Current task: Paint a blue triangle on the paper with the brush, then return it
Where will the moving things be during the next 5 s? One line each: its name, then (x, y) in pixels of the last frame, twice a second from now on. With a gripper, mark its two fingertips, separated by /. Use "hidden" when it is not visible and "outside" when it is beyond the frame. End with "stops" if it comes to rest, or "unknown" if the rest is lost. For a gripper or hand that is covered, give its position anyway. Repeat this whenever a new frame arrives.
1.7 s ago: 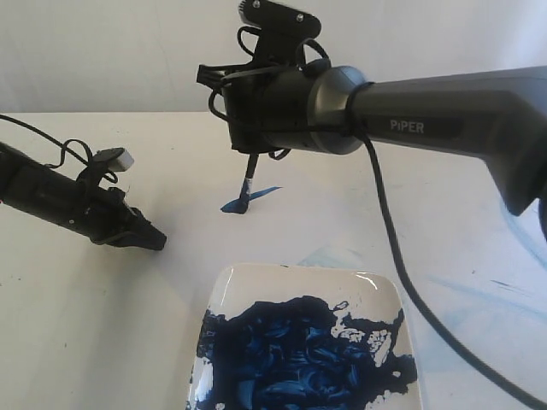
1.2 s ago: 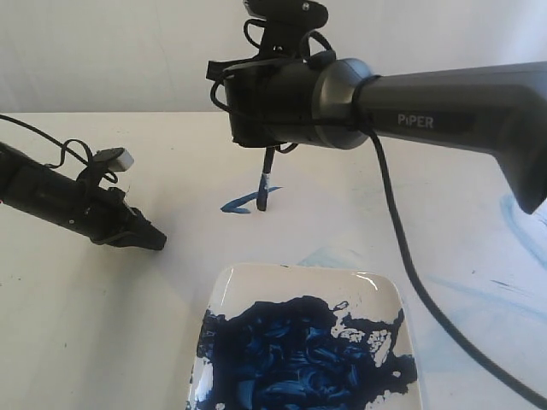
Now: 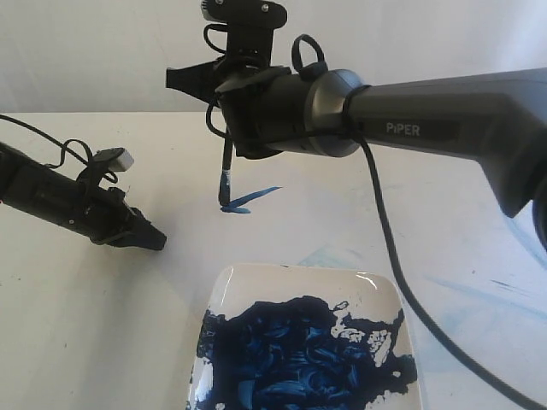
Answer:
black paintbrush: (231, 116) (235, 117) (247, 118) (263, 118) (285, 119) (298, 115) (300, 98) (305, 88) (308, 93) (307, 110) (306, 110)
robot's right gripper: (232, 73)/(241, 74) (232, 76)/(242, 77) (245, 81)/(254, 82) (263, 85)/(272, 85) (285, 85)/(294, 85) (295, 85)/(304, 84) (297, 50)/(307, 50) (310, 14)/(319, 15) (324, 60)/(332, 64) stops

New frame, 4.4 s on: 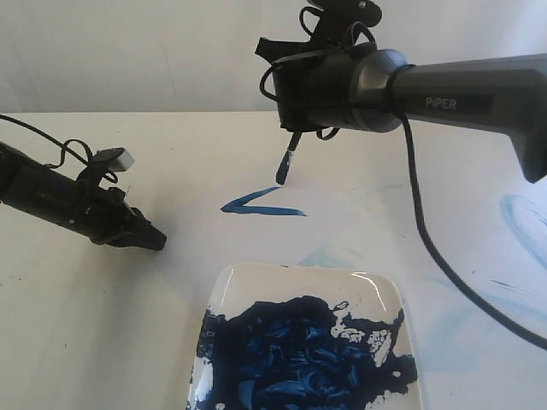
black paintbrush: (308, 109) (306, 110) (306, 111) (307, 112) (308, 113) (313, 113) (318, 114) (320, 116) (320, 117) (319, 119) (317, 122)
robot's right gripper: (324, 63)/(332, 67) (322, 62)/(330, 65) (323, 64)/(331, 68) (323, 67)/(331, 70) (324, 67)/(332, 71) (327, 72)/(335, 75) (331, 76)/(339, 79) (330, 76)/(338, 79) stops

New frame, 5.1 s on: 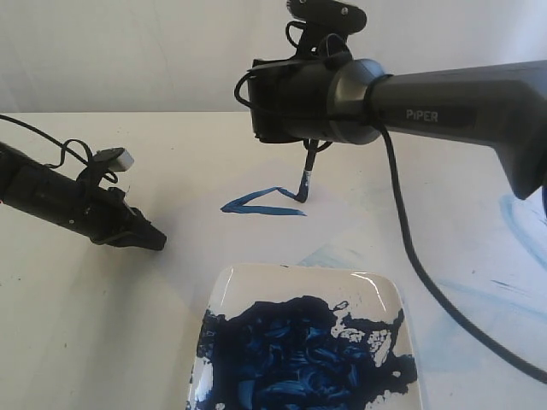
black paintbrush: (317, 122) (319, 124) (322, 126) (323, 126) (320, 120) (298, 91) (291, 80) (303, 97) (308, 110) (313, 116) (317, 115)
robot's right gripper: (327, 78)/(336, 81) (326, 79)/(335, 81) (329, 78)/(338, 80) (334, 78)/(343, 80) (322, 79)/(331, 81) (304, 54)/(313, 55) (314, 16)/(323, 18) (316, 55)/(325, 57) (321, 66)/(329, 69) (323, 69)/(331, 72) (331, 65)/(339, 67)

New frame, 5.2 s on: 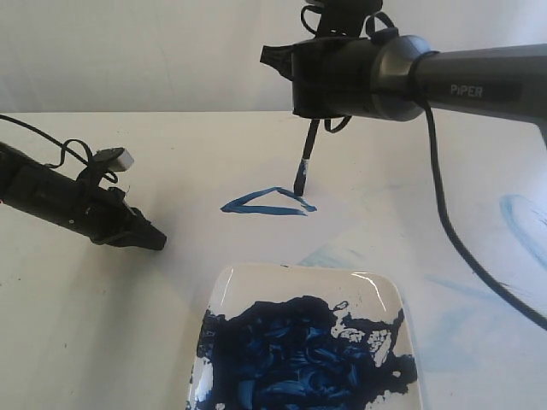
black paintbrush: (318, 114) (319, 115) (319, 116) (317, 120) (324, 124) (316, 100) (294, 57) (323, 94) (320, 108) (310, 110) (313, 108)
robot's right gripper: (327, 66)/(335, 68) (326, 66)/(334, 68) (325, 68)/(334, 70) (321, 70)/(330, 72) (330, 83)/(339, 84) (338, 63)/(348, 64) outside (318, 60)/(326, 61) (312, 62)/(320, 62) (299, 76)/(307, 75) (299, 81)/(306, 81)

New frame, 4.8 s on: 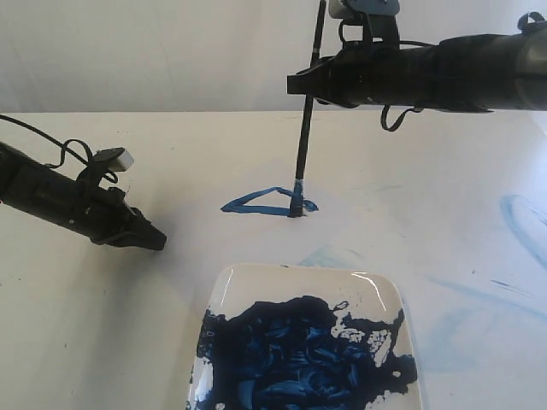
black paintbrush: (309, 108) (318, 108) (326, 108) (332, 90) (338, 64) (352, 66) (376, 150) (388, 209) (363, 240) (349, 258) (348, 262)
robot's left gripper: (165, 245)/(167, 245) (165, 245)/(167, 245) (165, 245)/(167, 245) (165, 245)/(167, 245) (165, 245)/(167, 245) (129, 161)/(131, 161) (85, 68)/(87, 68) (67, 167)/(69, 168) stops
robot's right gripper: (297, 82)/(304, 81) (305, 82)/(313, 81) (317, 82)/(324, 82) (322, 78)/(330, 78) (330, 23)/(338, 23) outside (410, 96)/(418, 102) (404, 174)/(411, 181) (379, 202)/(385, 210) (371, 228)/(376, 236) (378, 228)/(383, 236)

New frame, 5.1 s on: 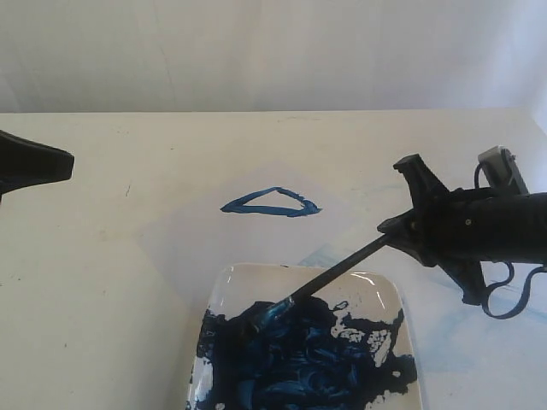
black paintbrush: (349, 262) (368, 281) (374, 286) (367, 289) stops
robot's right gripper: (381, 228)/(386, 237) (391, 248)/(396, 257) (404, 251)/(410, 259) (394, 233)/(423, 275) (433, 202)/(466, 236) outside outside outside outside stops

